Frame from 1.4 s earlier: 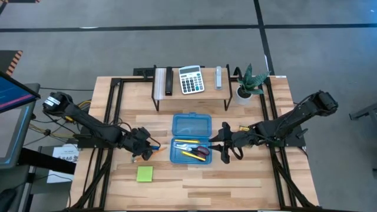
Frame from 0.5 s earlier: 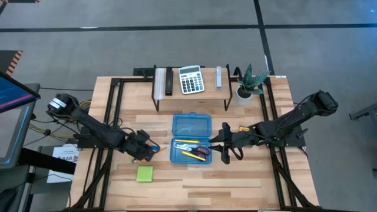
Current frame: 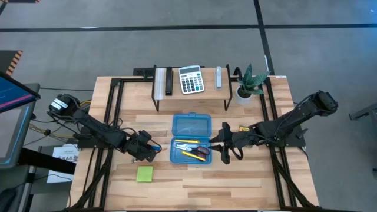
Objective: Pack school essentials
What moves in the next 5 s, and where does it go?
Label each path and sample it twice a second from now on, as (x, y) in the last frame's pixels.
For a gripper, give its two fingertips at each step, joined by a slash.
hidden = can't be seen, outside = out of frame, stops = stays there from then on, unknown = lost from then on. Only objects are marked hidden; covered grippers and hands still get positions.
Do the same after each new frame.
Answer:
small blue eraser: (155, 148) (158, 145) (161, 142) (165, 141) (172, 148) (174, 150) stops
robot's left gripper: (151, 147)/(154, 150) (153, 147)/(153, 147) (156, 142)/(156, 142) (163, 140)/(163, 140) (171, 148)/(171, 148) (171, 147)/(172, 151) (141, 135)/(144, 138) (134, 143)/(137, 145) (131, 149)/(135, 151) (133, 148)/(134, 149) (135, 146)/(135, 146)

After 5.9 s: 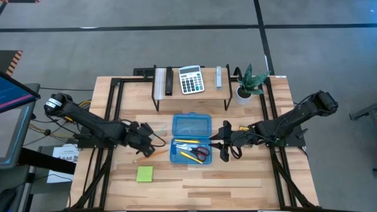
teal pencil: (153, 137) (173, 150) (189, 160) stops
robot's left gripper: (151, 139)/(151, 139) (172, 144)/(172, 144) (187, 151)/(187, 151) (186, 148)/(186, 151) (170, 142)/(171, 148) (154, 147)/(155, 153) (142, 155)/(144, 160) (137, 155)/(139, 161) (136, 158)/(138, 163) (137, 159)/(138, 161) (140, 157)/(140, 157)
robot's right gripper: (208, 145)/(209, 139) (211, 144)/(212, 138) (218, 141)/(219, 135) stops

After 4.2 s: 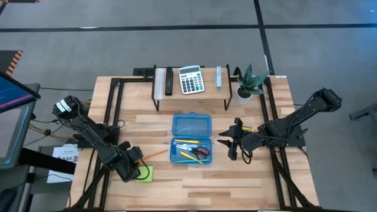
orange pencil: (150, 156) (152, 152) (153, 148) (162, 148) (182, 154) (191, 158) stops
robot's left gripper: (136, 158)/(138, 163) (138, 159)/(138, 159) (140, 151)/(140, 151) (156, 148)/(156, 148) (177, 152)/(177, 152) (179, 152)/(179, 154) (180, 150)/(180, 155) (180, 152)/(179, 156) (186, 139)/(185, 142) (187, 132)/(187, 135) (187, 132)/(187, 135)
robot's right gripper: (217, 141)/(219, 135) (217, 141)/(219, 134) (217, 140)/(219, 134) (217, 139)/(219, 133) (217, 139)/(219, 133) (218, 139)/(219, 133) (218, 139)/(219, 133) (218, 139)/(220, 133) (218, 138)/(220, 132) (219, 130)/(222, 124) (233, 131)/(241, 124)

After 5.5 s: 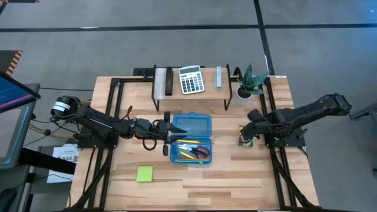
yellow crayon box: (246, 137) (246, 137) (246, 137) (244, 137) (242, 137) (240, 138) (237, 138) (237, 138) (238, 138) (235, 138) (220, 139)
robot's left gripper: (187, 132)/(187, 136) (187, 132)/(187, 135) (187, 132)/(187, 135) (187, 132)/(187, 136) (187, 132)/(187, 136) (187, 132)/(187, 136) (187, 132)/(187, 136) (187, 133)/(187, 136) (187, 133)/(187, 136) (186, 132)/(186, 135) (173, 135)/(173, 138)
robot's right gripper: (243, 130)/(253, 125) (241, 128)/(251, 125) (242, 132)/(254, 129) (241, 134)/(255, 132) (241, 139)/(255, 136) (233, 140)/(246, 137) (228, 137)/(241, 135) (228, 140)/(241, 136) (231, 140)/(241, 135) (230, 140)/(239, 135) (215, 138)/(222, 132)

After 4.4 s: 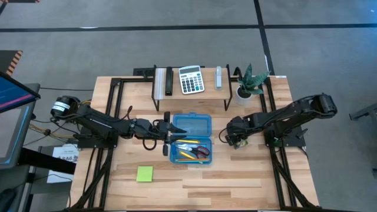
yellow crayon box: (238, 138) (223, 139) (208, 140) (198, 142) (196, 146) (194, 149) stops
robot's left gripper: (187, 132)/(187, 136) (177, 135)/(176, 139) (165, 130)/(165, 133) stops
robot's right gripper: (231, 140)/(240, 135) (219, 139)/(227, 132) (204, 139)/(209, 131) (194, 154)/(197, 143) (193, 158)/(195, 146) (193, 155)/(196, 144) (193, 157)/(197, 143) (196, 149)/(200, 135) (212, 151)/(217, 136) (213, 146)/(218, 133) (208, 151)/(212, 136)

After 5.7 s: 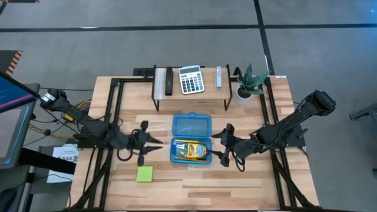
robot's left gripper: (163, 143)/(163, 147) (153, 161)/(153, 162) (152, 170)/(152, 172) (150, 176)/(150, 177) (153, 176)/(153, 183) (152, 179)/(152, 188) (148, 174)/(149, 183) (147, 176)/(147, 182) (148, 176)/(148, 180) (148, 177)/(148, 179) (148, 177)/(148, 177)

